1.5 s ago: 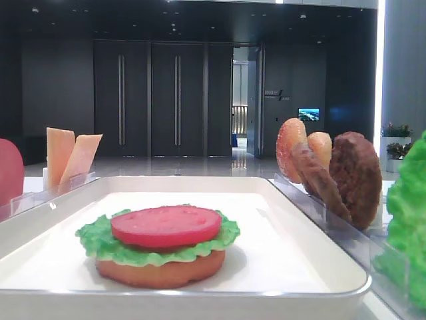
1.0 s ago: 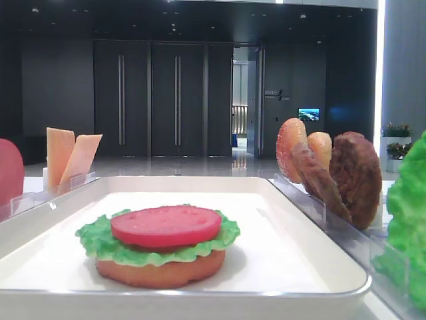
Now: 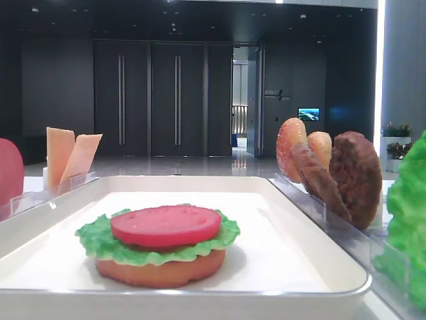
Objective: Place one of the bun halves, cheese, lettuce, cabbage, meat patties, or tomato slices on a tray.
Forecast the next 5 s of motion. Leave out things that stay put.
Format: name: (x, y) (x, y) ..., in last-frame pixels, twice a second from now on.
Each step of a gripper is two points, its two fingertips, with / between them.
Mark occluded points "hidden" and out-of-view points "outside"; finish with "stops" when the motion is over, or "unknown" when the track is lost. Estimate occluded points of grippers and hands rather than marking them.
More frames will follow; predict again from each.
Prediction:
robot's right gripper: outside outside outside (402, 6)/outside (314, 15)/(362, 21) (273, 50)/(326, 52) (272, 90)/(324, 89) (255, 108)/(304, 108) (251, 123)/(299, 122) (256, 150)/(304, 147) (265, 153)/(312, 149)

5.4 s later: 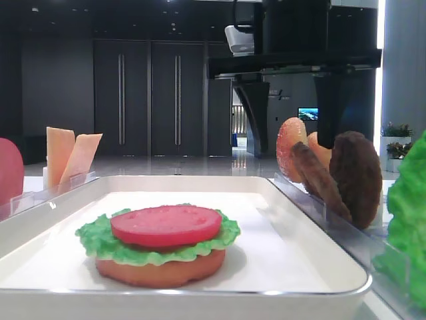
brown meat patty: (322, 185) (322, 185) (333, 181) (325, 153) (293, 95) (235, 65) (137, 66) (153, 76) (170, 138) (158, 166) (146, 181)
robot's right gripper: (264, 158)/(311, 154) (278, 167)/(313, 164) (317, 164)/(328, 161) (317, 146)/(328, 145) (275, 67)/(286, 68) (232, 24)/(244, 28) (131, 39)/(145, 51) (168, 55)/(176, 67) (183, 118)/(192, 128) (163, 148)/(172, 159) (159, 154)/(168, 165)

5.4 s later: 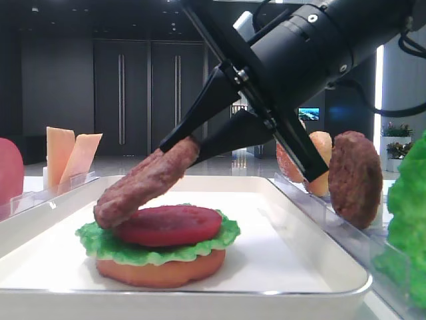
brown meat patty: (146, 181) (153, 191) (158, 201) (162, 211) stops
robot's right gripper: (159, 154)/(168, 165) (148, 141)/(179, 177) (169, 145)/(206, 179) (189, 129)/(228, 157) (252, 88)/(291, 102) (318, 62)/(352, 65) (410, 68)/outside outside outside outside outside

